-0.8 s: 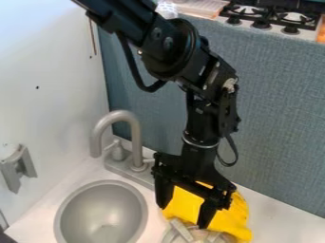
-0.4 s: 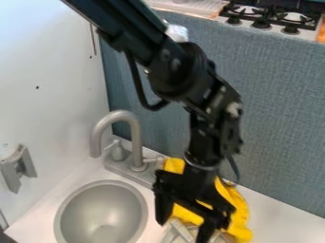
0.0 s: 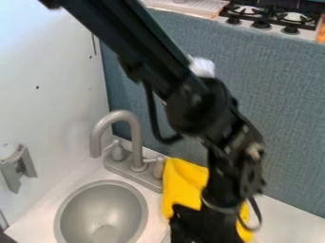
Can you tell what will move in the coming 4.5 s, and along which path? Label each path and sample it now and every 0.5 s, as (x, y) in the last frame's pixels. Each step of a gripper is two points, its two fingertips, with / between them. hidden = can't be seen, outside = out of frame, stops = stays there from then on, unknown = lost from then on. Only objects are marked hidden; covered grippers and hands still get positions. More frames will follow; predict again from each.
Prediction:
toy sushi roll: hidden hidden hidden hidden hidden hidden hidden (205, 236) (198, 239) (197, 241)
black robot gripper: outside outside outside outside outside outside outside (192, 240)/(211, 241) (185, 241)/(204, 241) (184, 241)/(203, 241)

